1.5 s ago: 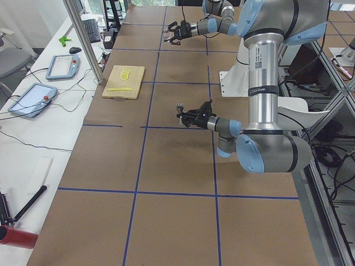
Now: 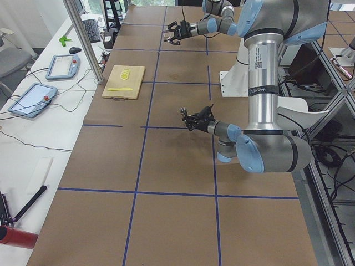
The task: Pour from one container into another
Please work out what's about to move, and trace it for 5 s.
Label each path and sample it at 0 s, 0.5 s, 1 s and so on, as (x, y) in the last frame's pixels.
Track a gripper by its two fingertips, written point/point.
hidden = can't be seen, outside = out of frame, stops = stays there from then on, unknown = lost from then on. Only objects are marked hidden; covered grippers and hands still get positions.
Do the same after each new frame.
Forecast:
steel jigger: (184, 117) (184, 118) (184, 119) (184, 120) (184, 121) (181, 121) (179, 121) (177, 121) stops
robot's left gripper: (182, 119)/(184, 117) (182, 119)/(184, 117) (182, 121)/(184, 119) (182, 122)/(184, 120) (182, 123)/(184, 121) (180, 124)/(182, 121) (176, 123)/(178, 121) (173, 121)/(174, 119) stops

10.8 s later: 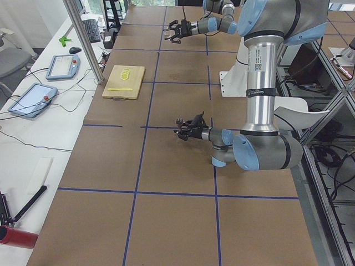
robot's left gripper: (174, 131)/(179, 124) (174, 132)/(181, 121) (174, 128)/(181, 117) (173, 123)/(181, 112) (170, 121)/(178, 111) (167, 116)/(176, 107) (151, 126)/(163, 118) (133, 139)/(146, 130) (124, 166)/(136, 154) (140, 191)/(147, 174) (148, 194)/(155, 175)

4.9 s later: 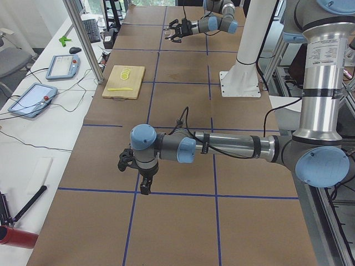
small clear glass: (168, 34) (169, 36) (171, 35) (173, 33) (175, 36) (176, 38) (177, 41) (179, 44) stops
robot's right gripper: (163, 37)/(162, 29) (163, 38)/(162, 31) (166, 37)/(165, 31) (169, 35)/(169, 31) (172, 34)/(172, 31) (172, 39)/(172, 36) (173, 44)/(173, 40) (174, 46)/(174, 42) (176, 47)/(176, 44) stops

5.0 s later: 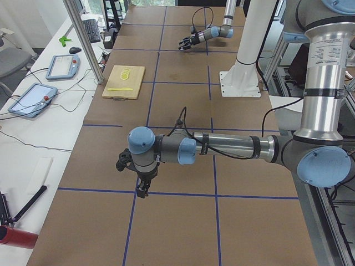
robot's right gripper: (176, 48)/(177, 44) (178, 49)/(178, 43) (177, 47)/(177, 41) (174, 42)/(174, 36) (166, 37)/(166, 31) (161, 28)/(161, 21) (166, 14)/(163, 7) (175, 3)/outside (186, 5)/outside (189, 6)/(188, 1) (189, 7)/(188, 3)

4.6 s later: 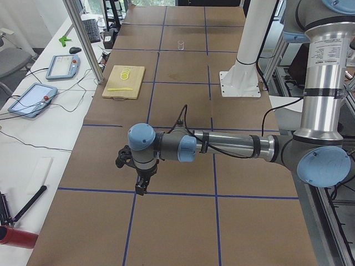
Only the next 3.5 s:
robot's left gripper: (145, 192)/(154, 174) (145, 193)/(155, 175) (147, 193)/(157, 175) (151, 196)/(159, 177) (153, 194)/(160, 174) stops

